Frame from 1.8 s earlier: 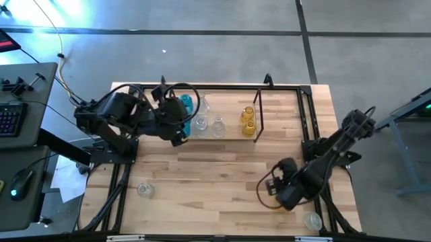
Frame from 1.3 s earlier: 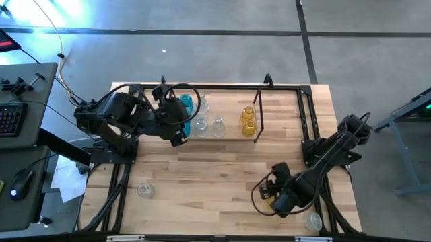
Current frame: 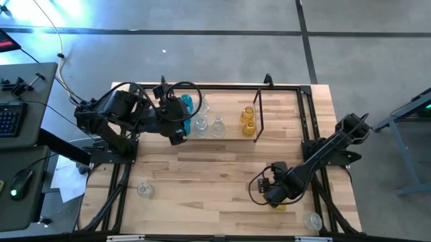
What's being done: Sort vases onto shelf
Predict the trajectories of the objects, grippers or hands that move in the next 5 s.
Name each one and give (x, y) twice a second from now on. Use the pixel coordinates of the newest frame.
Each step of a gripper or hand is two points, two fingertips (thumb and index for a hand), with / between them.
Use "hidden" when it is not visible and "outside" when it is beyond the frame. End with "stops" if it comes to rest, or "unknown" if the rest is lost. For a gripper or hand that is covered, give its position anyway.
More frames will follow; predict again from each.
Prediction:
amber glass vase: (276, 204) (276, 204) (276, 204) (275, 206) (275, 209) (269, 198) (262, 184) hidden hidden (243, 111) (232, 100)
robot's left gripper: (187, 106)/(190, 114) (187, 106)/(190, 114) (187, 106)/(190, 114) (187, 106)/(190, 114) (187, 106)/(190, 114) (187, 107)/(190, 115) (187, 107)/(190, 115) (185, 105)/(188, 113) (176, 105)/(180, 113) (174, 106)/(178, 113) (174, 102)/(177, 110)
robot's right gripper: (267, 186)/(281, 185) (271, 189)/(286, 188) (272, 192)/(288, 191) (265, 195)/(279, 195) (268, 196)/(276, 195) (267, 195)/(275, 194) (255, 176)/(262, 175) (244, 146)/(250, 142) (234, 111)/(241, 106) (227, 94)/(233, 90) (218, 87)/(224, 82)

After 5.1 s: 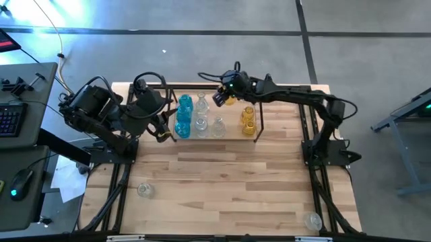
robot's right gripper: (217, 88)/(223, 83) (217, 91)/(223, 87) (216, 94)/(222, 91) (224, 96)/(231, 94) (224, 99)/(231, 96) (224, 95)/(232, 92) (225, 97)/(226, 96) (221, 91)/(221, 90) (214, 106)/(214, 106) (218, 104)/(218, 104) (224, 102)/(224, 102)

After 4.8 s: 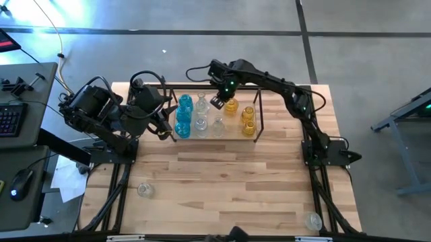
amber glass vase: (231, 106) (235, 106) (240, 105) (243, 104) stops
robot's left gripper: (173, 98)/(177, 105) (173, 99)/(177, 106) (173, 99)/(178, 106) (173, 99)/(178, 106) (173, 101)/(178, 108) (173, 102)/(178, 109) (173, 102)/(178, 109) (173, 105)/(177, 113) (173, 106)/(177, 114) (173, 119)/(176, 128) (162, 152)/(161, 161)
robot's right gripper: (222, 101)/(222, 101) (228, 102)/(228, 102) (232, 102)/(232, 102) (236, 101)/(236, 101) (238, 100)/(238, 100) (239, 99)/(239, 99) (238, 99)/(238, 99) (239, 98)/(239, 98) (237, 95)/(237, 95) (244, 100)/(244, 100) (265, 152)/(265, 152)

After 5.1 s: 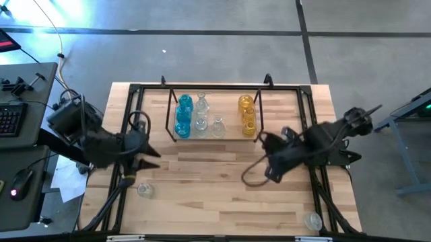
robot's left gripper: (161, 157)/(160, 165) (153, 184)/(156, 193) (134, 183)/(137, 197) (141, 176)/(146, 190) (142, 186)/(148, 200) (154, 191)/(156, 207) (138, 189)/(141, 204) (139, 182)/(145, 196) (141, 183)/(147, 196) (141, 185)/(145, 194) (142, 187)/(145, 193)
robot's right gripper: (267, 156)/(267, 156) (294, 178)/(294, 178) (296, 181)/(296, 181) (295, 184)/(295, 184) (294, 183)/(294, 183) (294, 184)/(294, 184) (292, 184)/(292, 184) (291, 186)/(291, 186) stops

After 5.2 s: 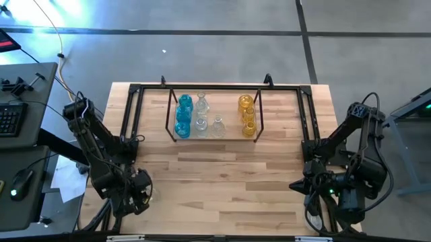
clear glass vase: (147, 192) (148, 193) (149, 193) (170, 185) (195, 176) (214, 165) (223, 148) (228, 129) (231, 113) (229, 103) (228, 102)
robot's left gripper: (146, 190)/(148, 196) (144, 188)/(147, 194) (144, 191)/(147, 197) (165, 181)/(168, 187) (190, 171)/(192, 177) (211, 160)/(213, 166) (221, 144)/(223, 151) (224, 126)/(226, 132) (229, 109)/(232, 115) (228, 94)/(231, 100) (230, 95)/(232, 100)

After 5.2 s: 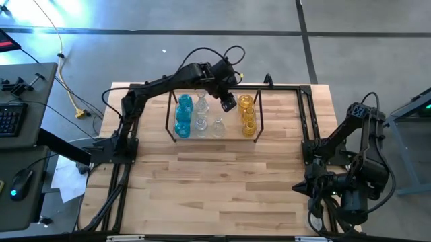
human hand: outside outside outside outside outside outside (203, 236)/(202, 229) (209, 241)/(215, 236) (208, 239)/(215, 229) (206, 236)/(212, 223) (206, 237)/(212, 225)
robot's left gripper: (229, 96)/(232, 101) (225, 100)/(228, 104) (223, 93)/(224, 96) (220, 87)/(223, 91) (214, 86)/(216, 93) (217, 84)/(218, 90) (220, 86)/(219, 95) (228, 98)/(224, 107) (227, 97)/(224, 105) stops
robot's right gripper: (293, 189)/(293, 189) (293, 189)/(293, 189) (293, 191)/(293, 191) (284, 176)/(284, 176) (248, 147)/(248, 147) (240, 145)/(240, 145) (252, 137)/(252, 137) (258, 136)/(258, 136) (261, 138)/(261, 138) stops

